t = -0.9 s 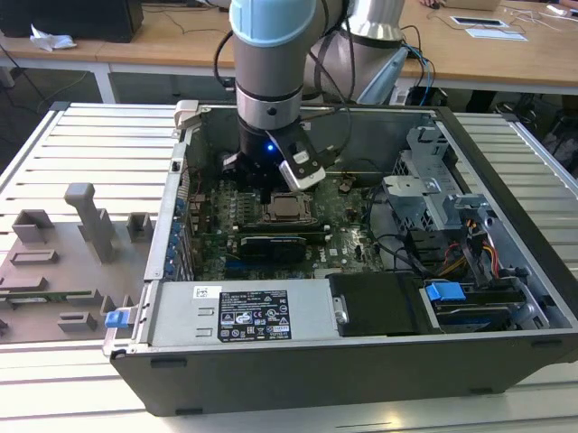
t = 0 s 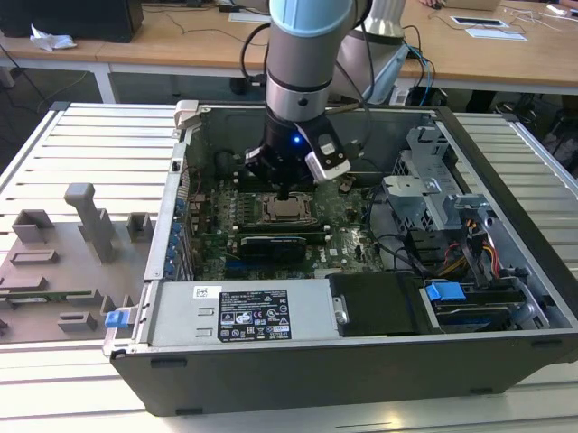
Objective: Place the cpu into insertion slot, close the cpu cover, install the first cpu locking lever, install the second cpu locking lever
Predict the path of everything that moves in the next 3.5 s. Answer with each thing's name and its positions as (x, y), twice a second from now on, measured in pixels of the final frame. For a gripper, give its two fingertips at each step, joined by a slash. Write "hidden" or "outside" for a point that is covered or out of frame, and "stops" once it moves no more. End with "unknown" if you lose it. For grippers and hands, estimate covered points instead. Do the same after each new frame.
gripper: (284, 197)/(283, 197) (284, 196)/(283, 196) (284, 194)/(284, 194) (284, 191)/(284, 191) (284, 189)/(284, 189) (285, 187)/(284, 187) (285, 184)/(284, 184) (285, 180)/(285, 180)

